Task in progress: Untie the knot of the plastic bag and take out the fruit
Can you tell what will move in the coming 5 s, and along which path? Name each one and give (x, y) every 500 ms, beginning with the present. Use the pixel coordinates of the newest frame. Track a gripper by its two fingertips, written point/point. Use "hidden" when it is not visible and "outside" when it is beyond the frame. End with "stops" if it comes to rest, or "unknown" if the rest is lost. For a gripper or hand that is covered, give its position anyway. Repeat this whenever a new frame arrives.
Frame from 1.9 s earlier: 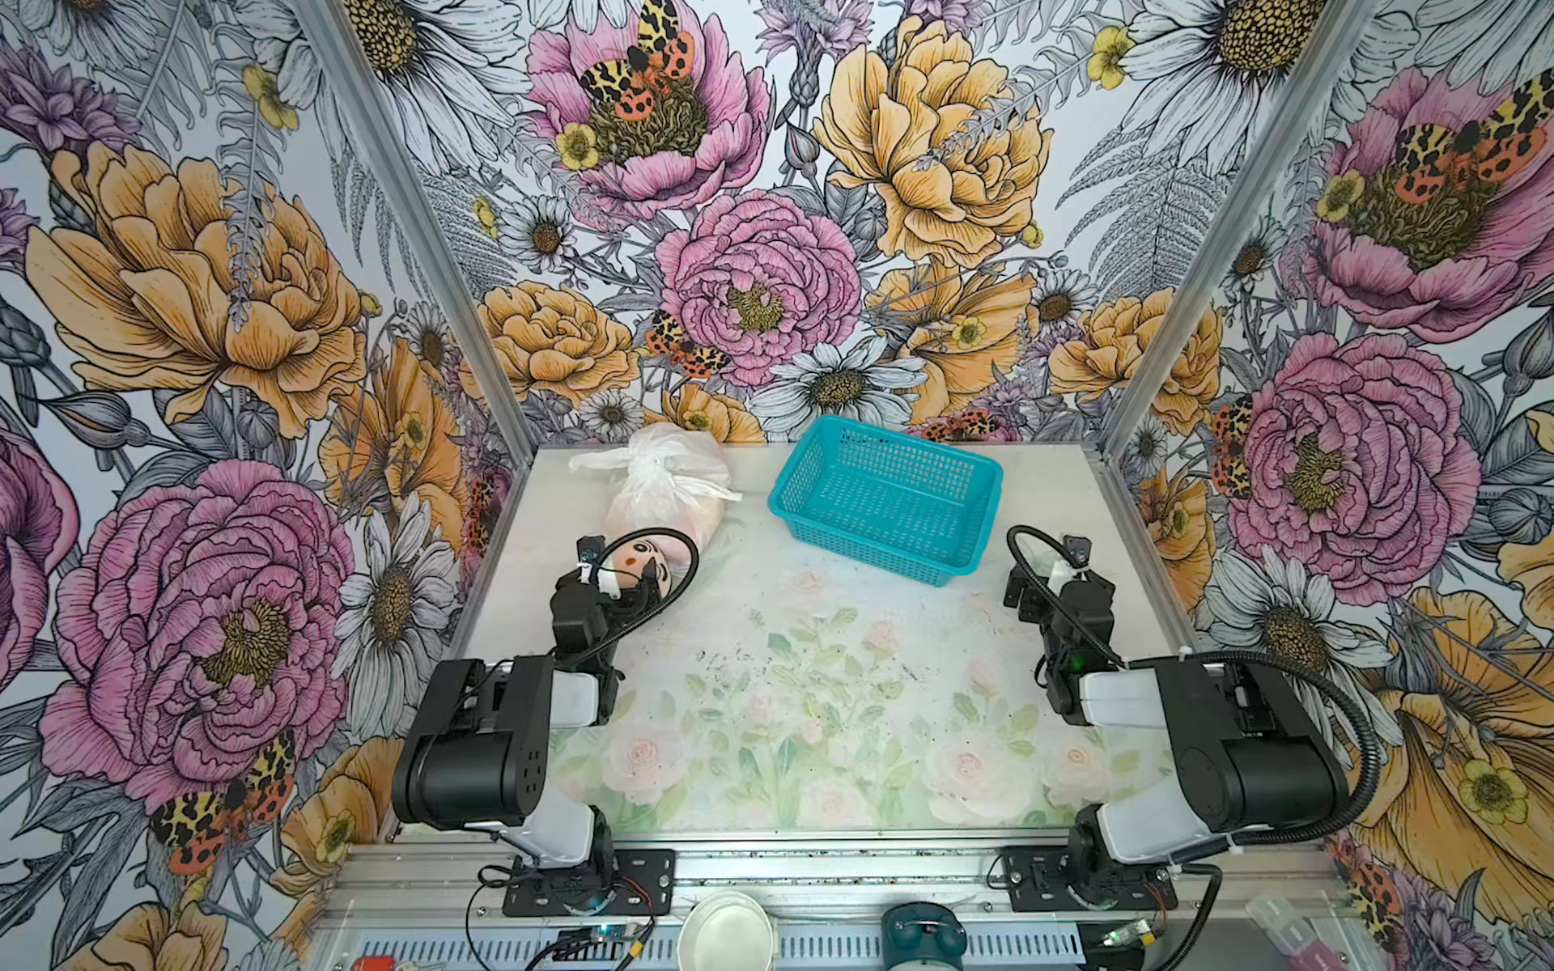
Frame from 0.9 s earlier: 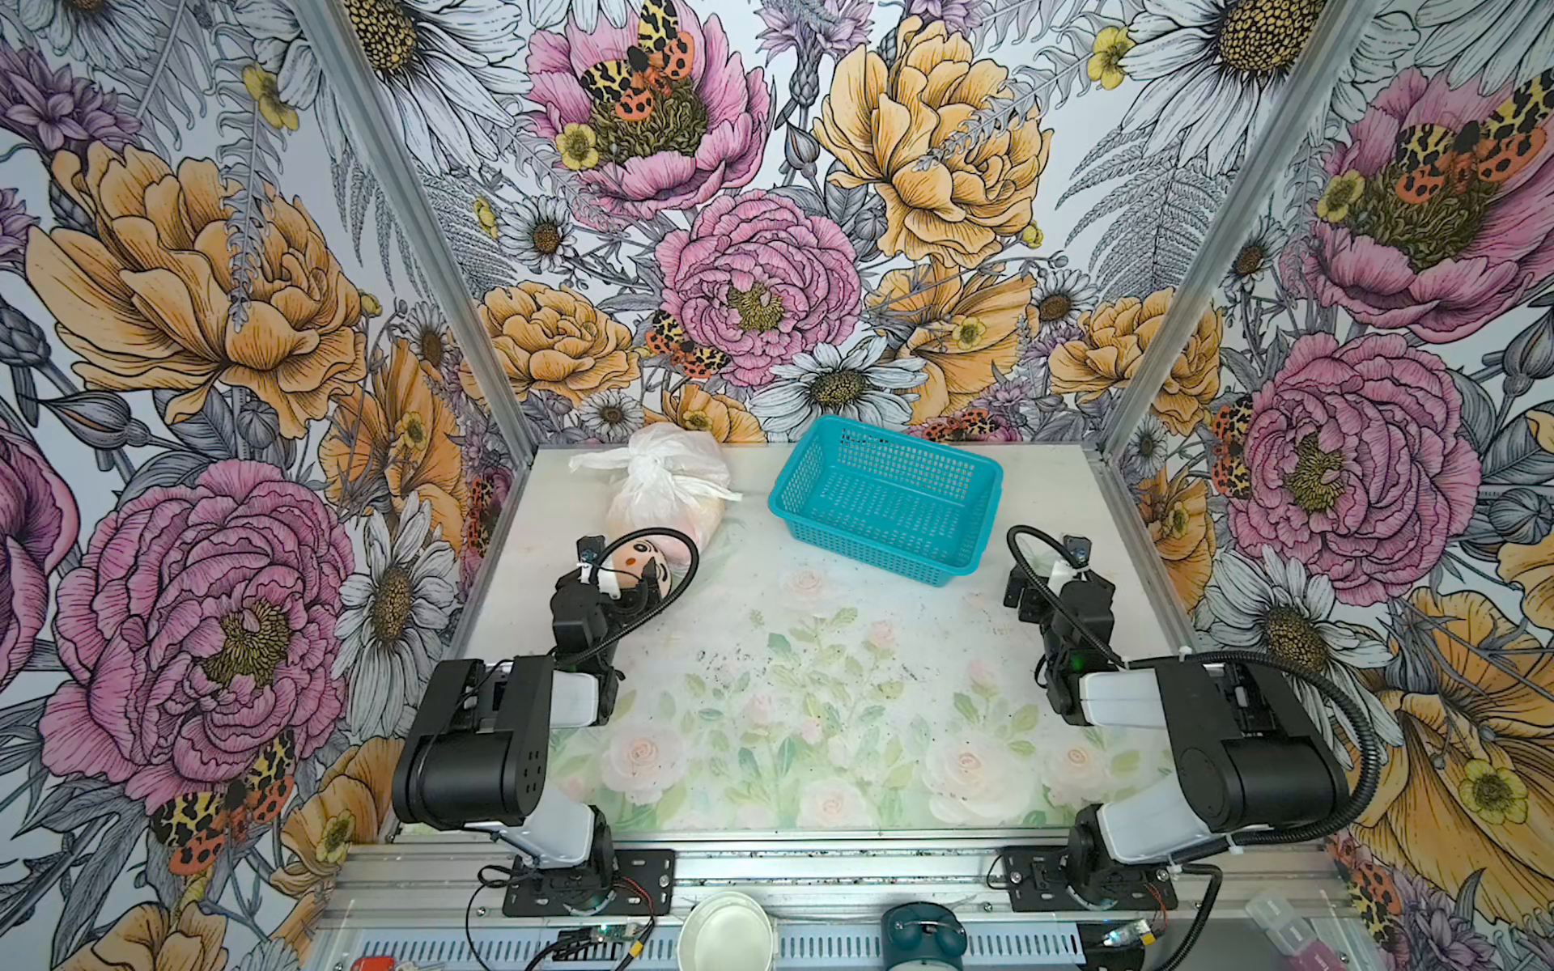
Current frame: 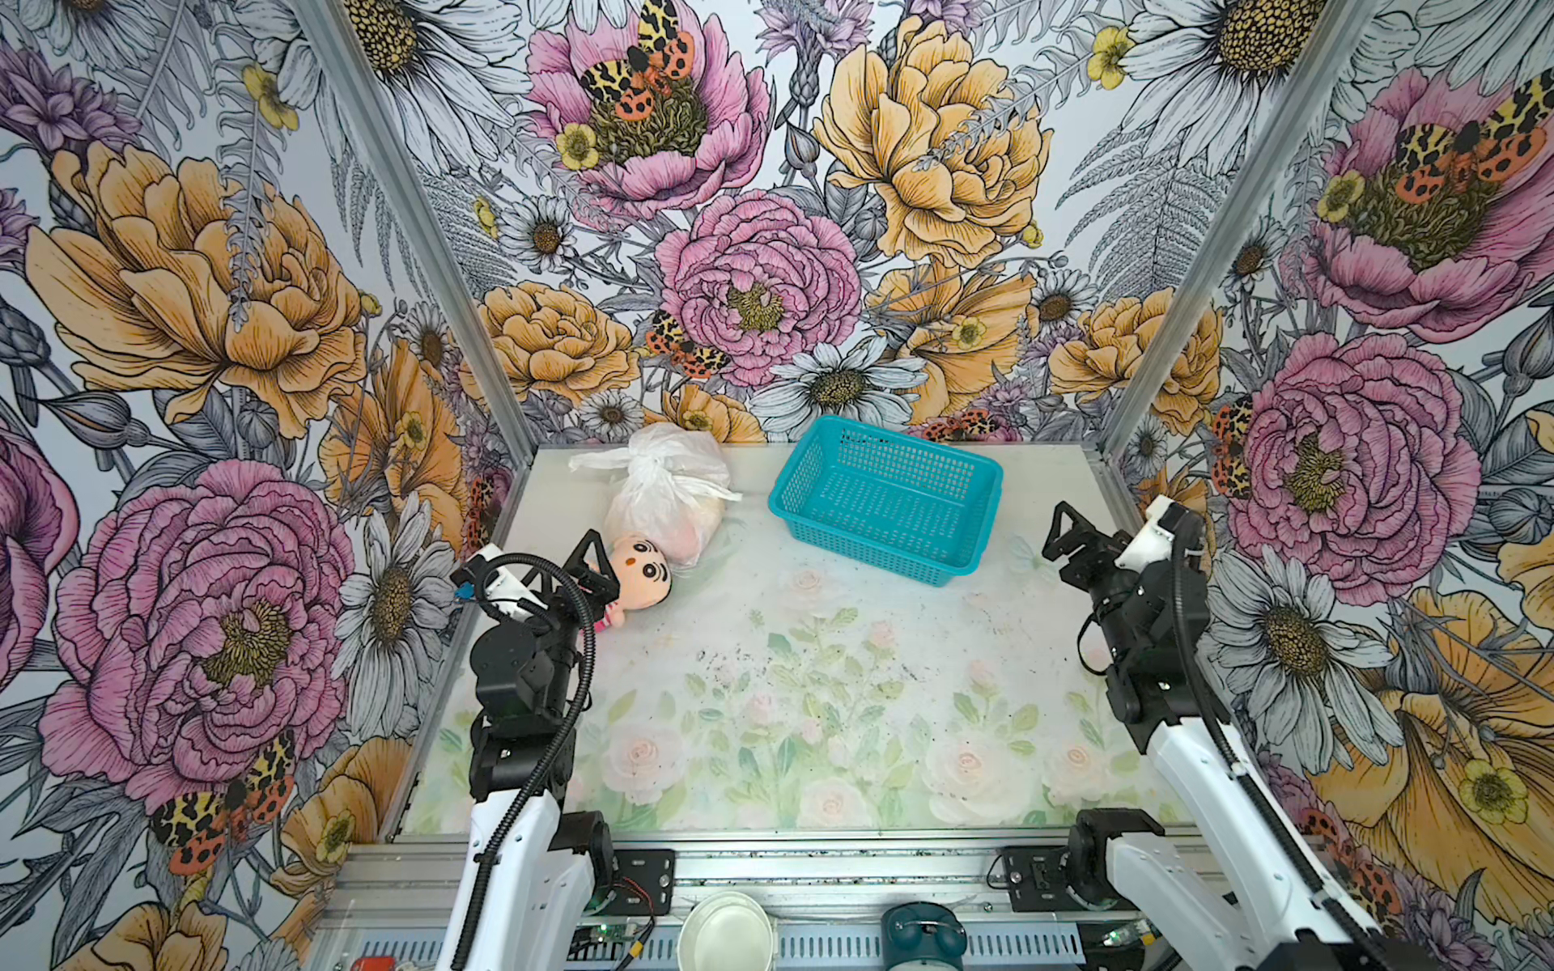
teal plastic basket: (886, 498) (886, 498) (886, 498) (886, 498) (886, 498) (859, 507) (802, 535) (789, 541) (789, 541) (787, 553) (864, 549)
robot's left gripper: (546, 562)/(596, 534) (639, 548)/(697, 534) (764, 553)/(824, 549) (830, 525)/(881, 511) (825, 511)/(876, 495) (779, 529)/(836, 513) (769, 543)/(825, 526) (711, 592)/(766, 556) (691, 610)/(741, 569) (728, 601)/(771, 575) (781, 561)/(823, 549)
robot's right gripper: (1059, 505)/(1112, 533) (984, 450)/(1037, 471) (964, 437)/(1014, 454) (972, 438)/(1007, 454) (982, 508)/(1001, 520) (953, 554)/(960, 559) (885, 565)/(907, 576) (897, 443)/(945, 452) (837, 472)/(876, 474) (869, 495)/(887, 497) (948, 544)/(971, 551)

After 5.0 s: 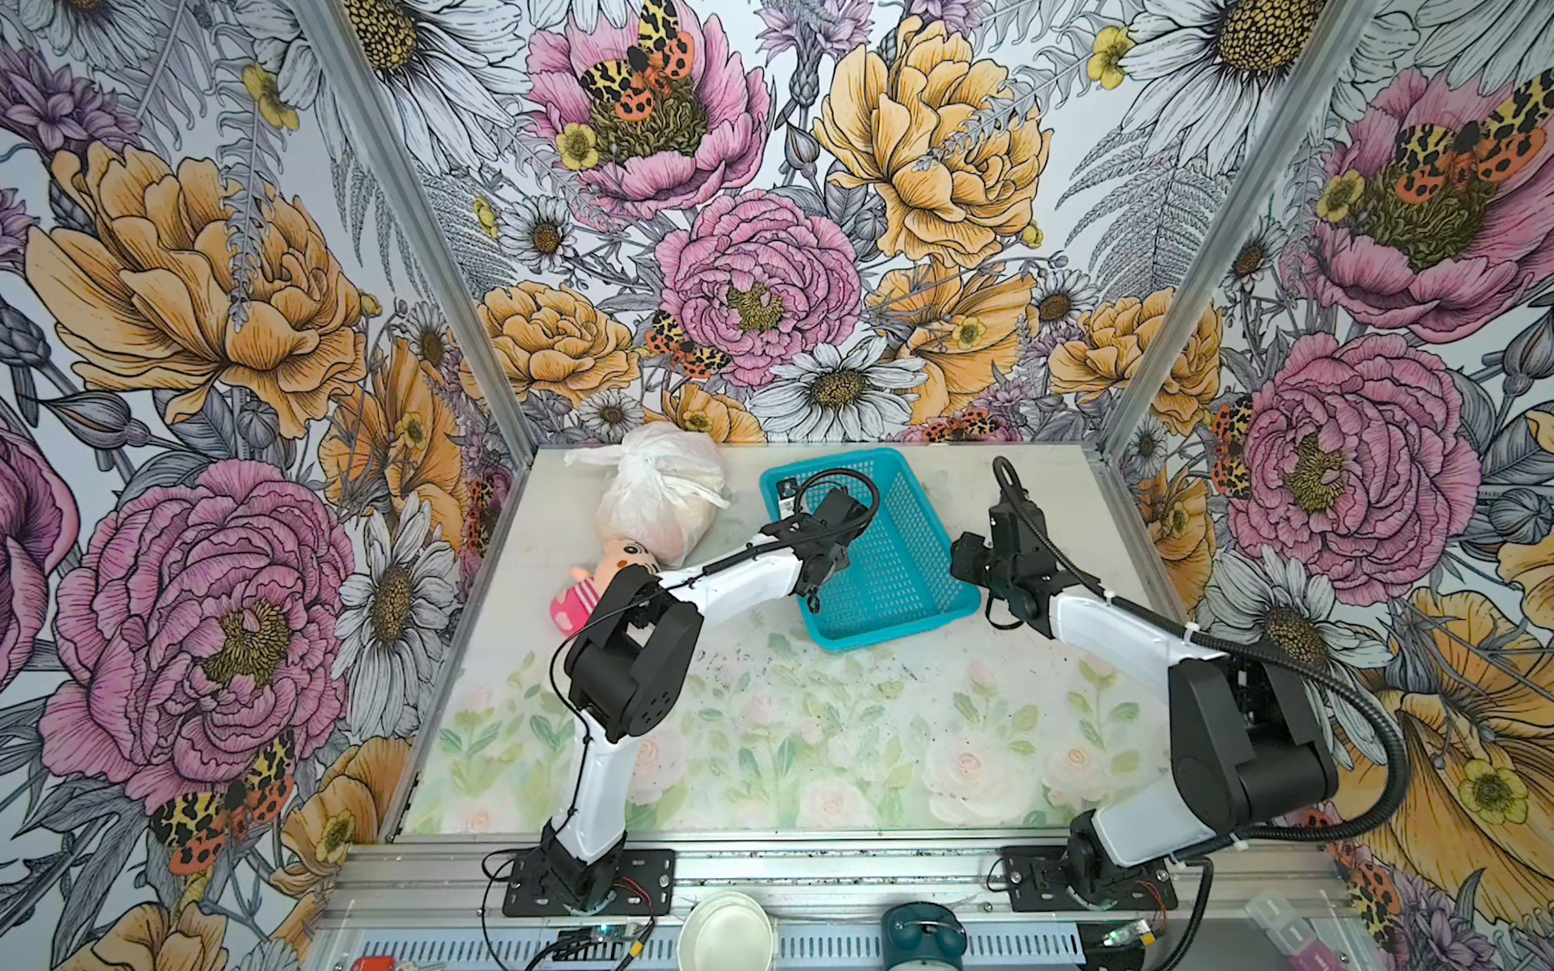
teal plastic basket: (869, 549) (937, 544) stops
white plastic bag: (660, 493) (660, 493) (660, 493) (660, 493) (662, 494) (666, 496) (674, 498) (728, 508) (788, 583) (777, 594) (775, 584)
robot's left gripper: (786, 557)/(829, 545) (853, 540)/(901, 535) (831, 493)/(893, 492) (573, 538)/(632, 504) (578, 535)/(630, 500) (594, 490)/(641, 462) (637, 483)/(638, 482) (729, 466)/(730, 466) (772, 522)/(774, 522) (723, 523)/(788, 517) (580, 584)/(636, 548)
robot's right gripper: (952, 547)/(976, 555) (1009, 556)/(1054, 580) (1035, 545)/(1090, 576) (914, 543)/(972, 548) (898, 541)/(955, 545) (902, 543)/(962, 547) (862, 533)/(917, 527) (878, 522)/(935, 518) (905, 526)/(960, 528) (855, 556)/(909, 548) (720, 607)/(780, 577)

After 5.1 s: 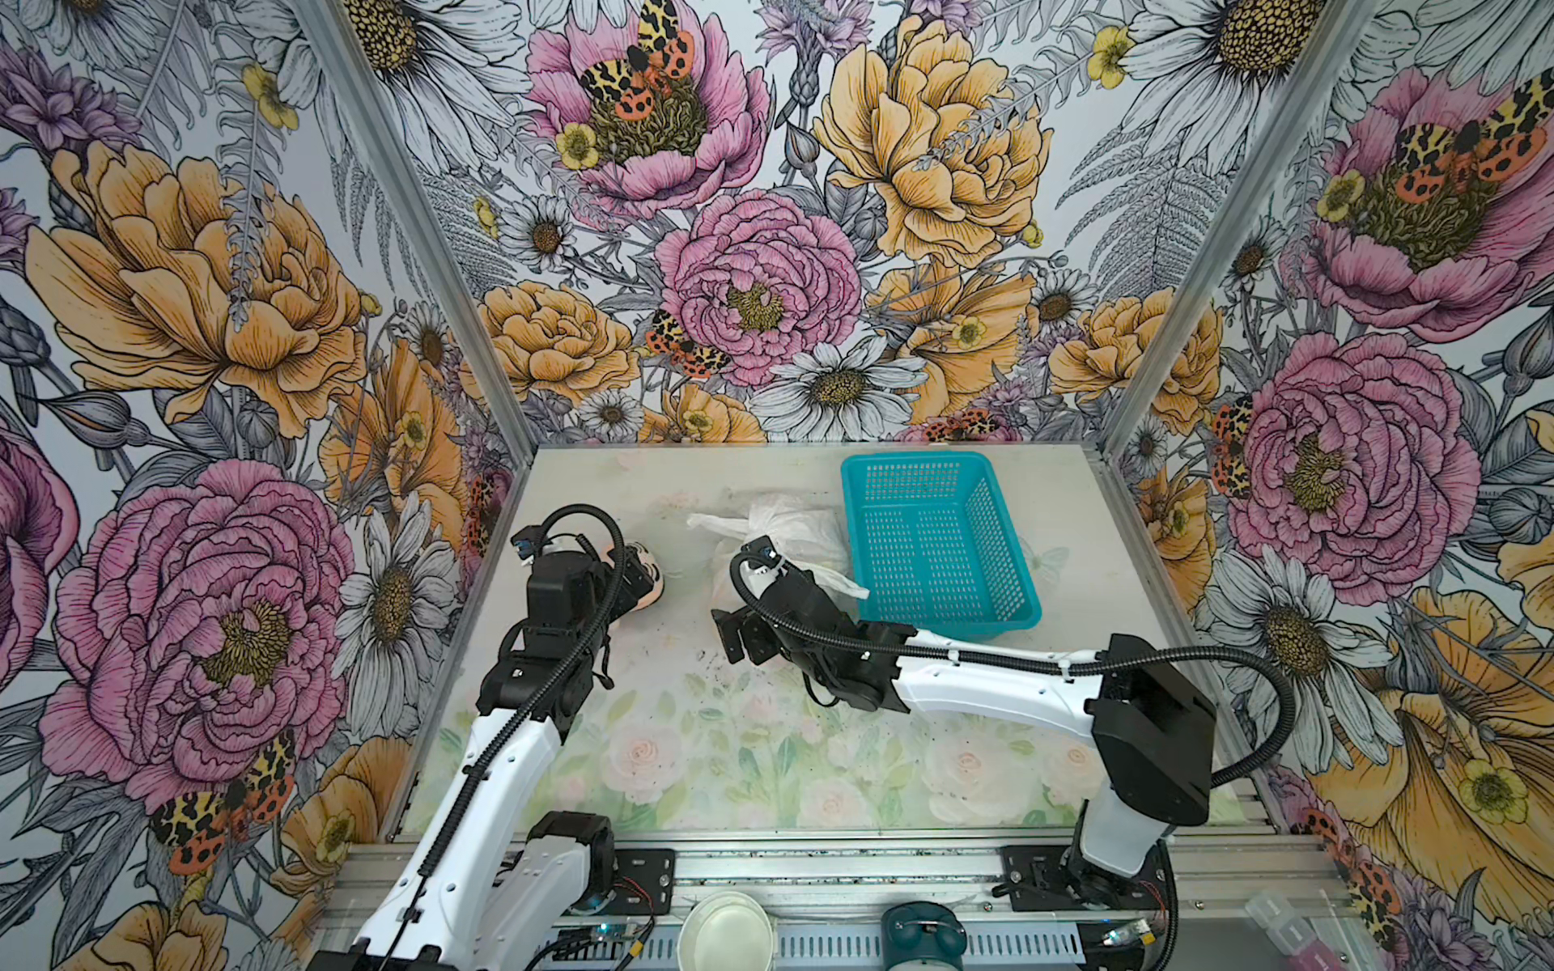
white plastic bag: (775, 583) (775, 583) (775, 583) (776, 583) (785, 590) (789, 596) stops
robot's left gripper: (578, 588)/(633, 552) (573, 611)/(629, 575) (574, 616)/(630, 580) (571, 618)/(627, 582) (573, 615)/(629, 580) (647, 553)/(706, 530) (719, 524)/(777, 514) stops
robot's right gripper: (717, 611)/(776, 580) (826, 605)/(832, 603) (821, 608)/(873, 594) (748, 592)/(778, 580) (821, 610)/(823, 609) (837, 640)/(862, 628) (792, 613)/(839, 591) (785, 586)/(845, 569) (854, 579)/(909, 580) (850, 586)/(905, 576) (770, 604)/(815, 582)

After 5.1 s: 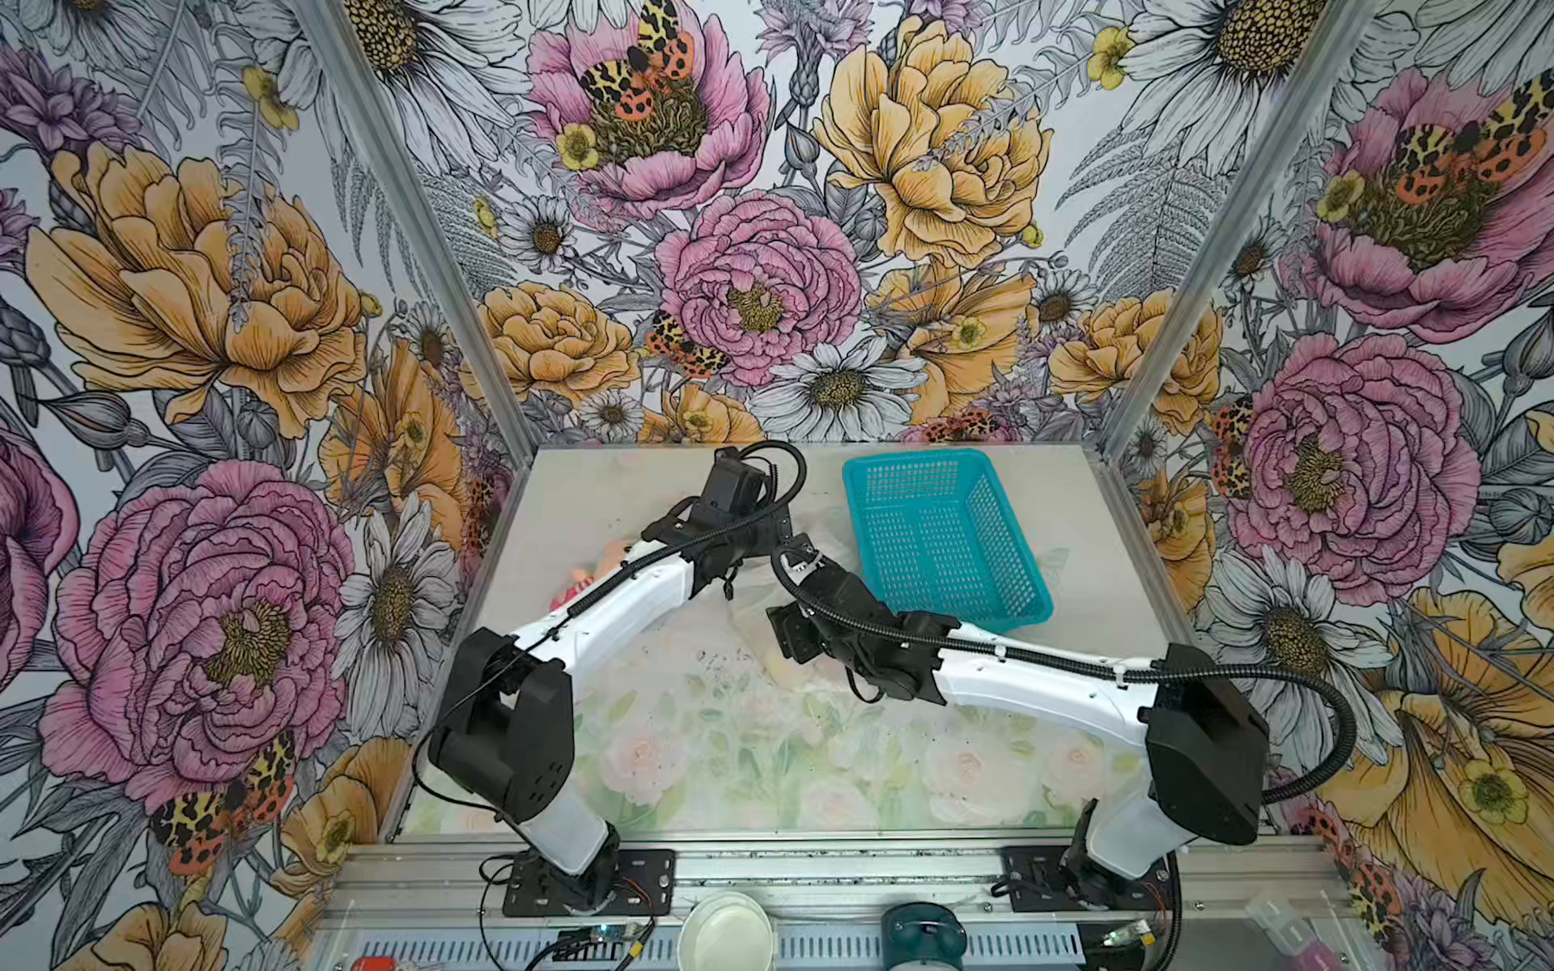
robot's left gripper: (728, 529)/(786, 522) (743, 542)/(795, 536) (761, 534)/(763, 533) (687, 553)/(689, 552) (680, 569)/(681, 568) (678, 570)/(686, 567) (671, 576)/(711, 565) (713, 594)/(764, 581) (715, 595)/(769, 583) (741, 567)/(743, 566) (693, 566)/(694, 566)
robot's right gripper: (770, 611)/(811, 590) (804, 615)/(836, 602) (830, 609)/(831, 609) (869, 601)/(870, 601) (841, 597)/(877, 587) (791, 586)/(830, 568) (817, 591)/(818, 590) (816, 596)/(817, 595) (814, 596)/(815, 596) (815, 597)/(816, 597) (831, 595)/(832, 595)

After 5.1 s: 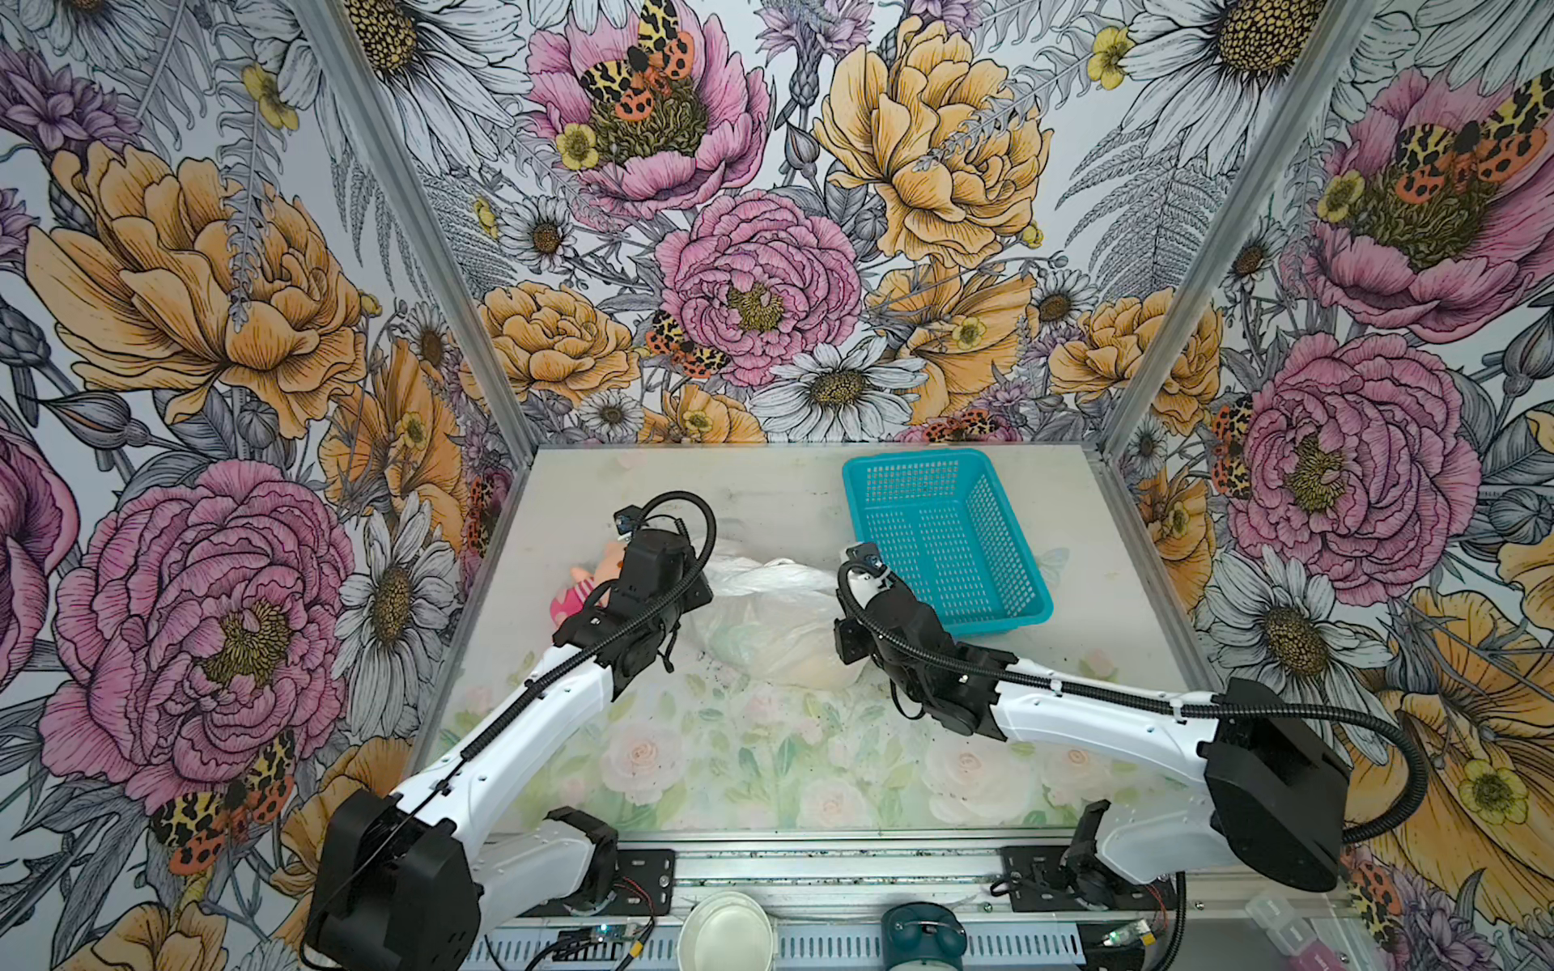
robot's left gripper: (683, 568)/(684, 567) (641, 581)/(642, 581) (628, 586)/(630, 585) (601, 602)/(641, 579) (583, 617)/(645, 588) (623, 628)/(693, 618) (670, 616)/(740, 632) (653, 632)/(723, 639) (637, 636)/(709, 639) (649, 640)/(720, 645) (682, 637)/(747, 644)
robot's right gripper: (840, 592)/(841, 591) (879, 586)/(880, 586) (872, 580)/(919, 571) (846, 549)/(911, 533) (809, 579)/(870, 544) (791, 549)/(836, 523) (867, 519)/(868, 519) (808, 532)/(870, 505) (798, 529)/(836, 511) (833, 510)/(834, 510) (863, 500)/(864, 499)

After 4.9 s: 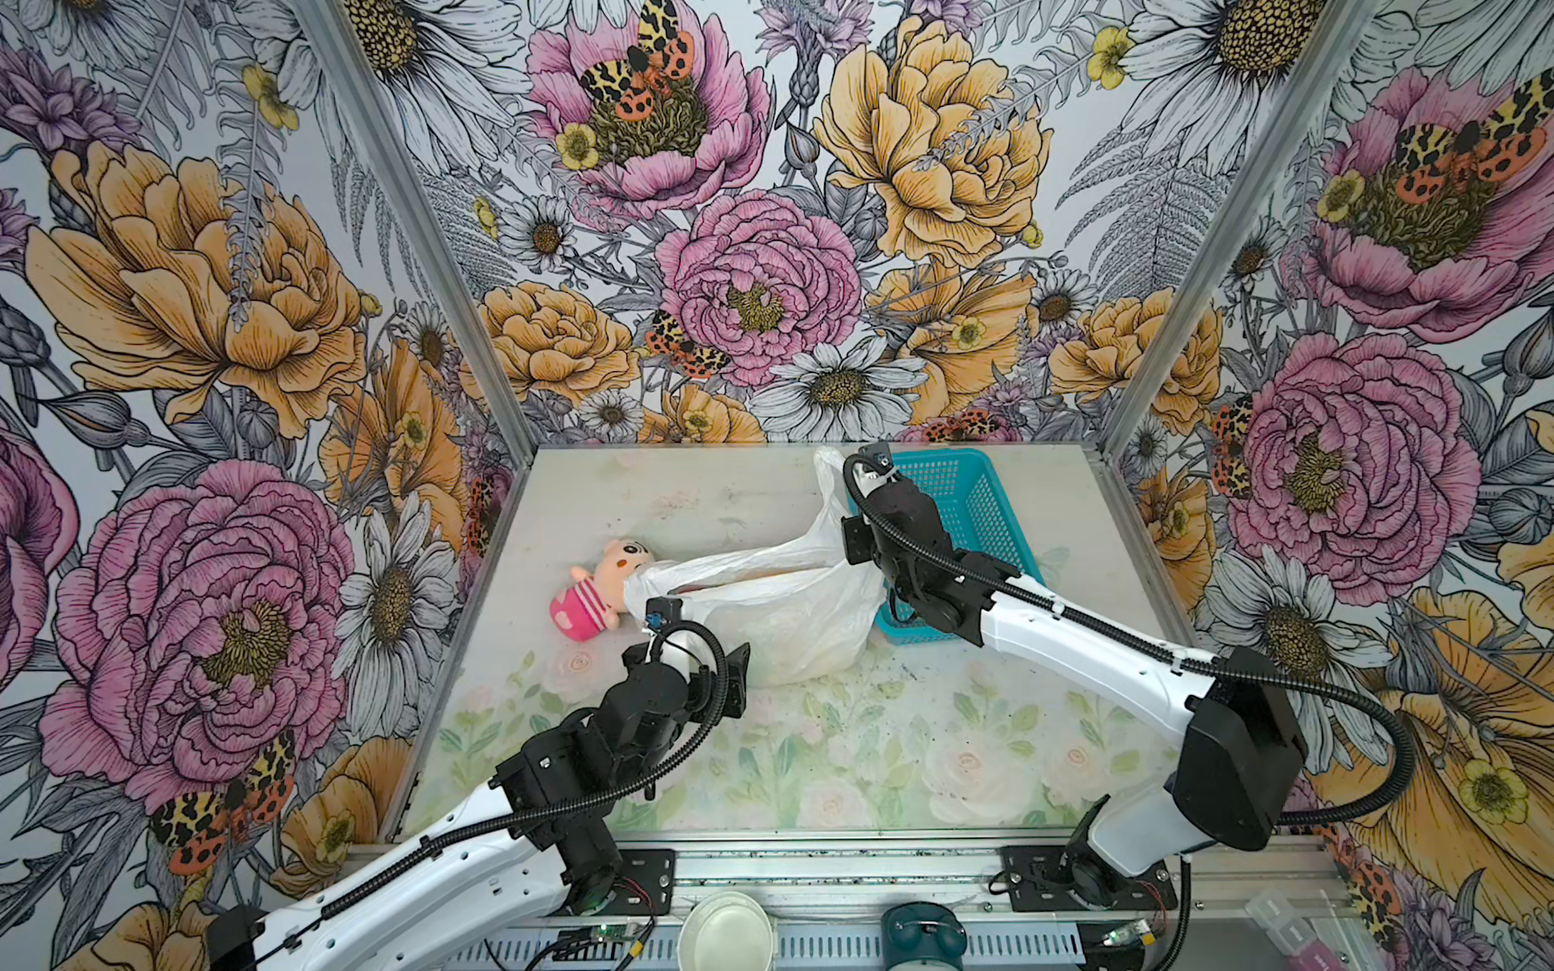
white plastic bag: (767, 600) (769, 598) (769, 596) (767, 590) (766, 585) (755, 531) (746, 468) (762, 503) (770, 526) stops
robot's left gripper: (680, 638)/(747, 648) (683, 642)/(746, 643) (683, 650)/(751, 654) (677, 655)/(744, 659) (707, 623)/(709, 622) (692, 461)/(694, 460) (708, 454)/(709, 454) (764, 600)/(778, 601) (690, 523)/(750, 524) (692, 487)/(761, 489) (731, 499)/(790, 512)
robot's right gripper: (860, 499)/(861, 498) (867, 504)/(868, 504) (868, 506)/(869, 506) (873, 508)/(875, 507) (870, 507)/(872, 506) (831, 390)/(832, 390) (813, 353)/(814, 353) (830, 465)/(831, 465) (871, 486)/(909, 488) (836, 539)/(881, 536) (832, 544)/(874, 543)

